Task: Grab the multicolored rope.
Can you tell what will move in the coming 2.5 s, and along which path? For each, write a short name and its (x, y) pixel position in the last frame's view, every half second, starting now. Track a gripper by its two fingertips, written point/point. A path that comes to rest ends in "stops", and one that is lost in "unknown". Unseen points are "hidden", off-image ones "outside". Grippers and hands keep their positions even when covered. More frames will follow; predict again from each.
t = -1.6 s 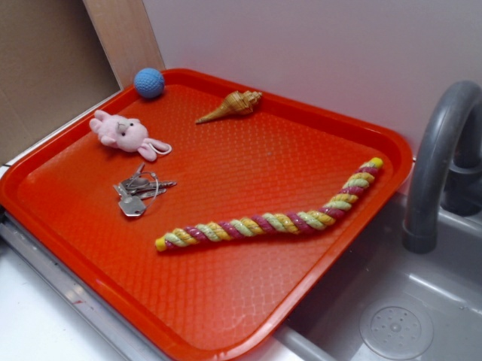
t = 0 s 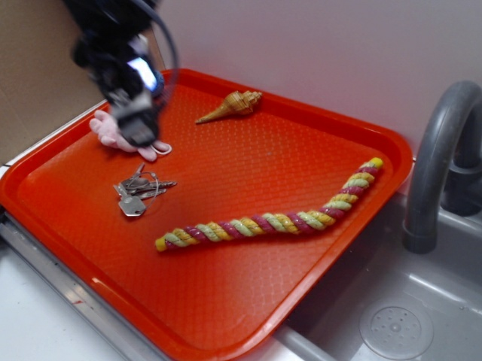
multicolored twisted rope: (282, 222) (282, 222) (282, 222) (281, 222) (277, 200) (230, 112)
black robot gripper: (142, 141)/(148, 102) (191, 225)/(197, 179) (211, 264)/(216, 212) (219, 268)/(223, 222) (216, 222)/(217, 201) (187, 126)/(184, 108)

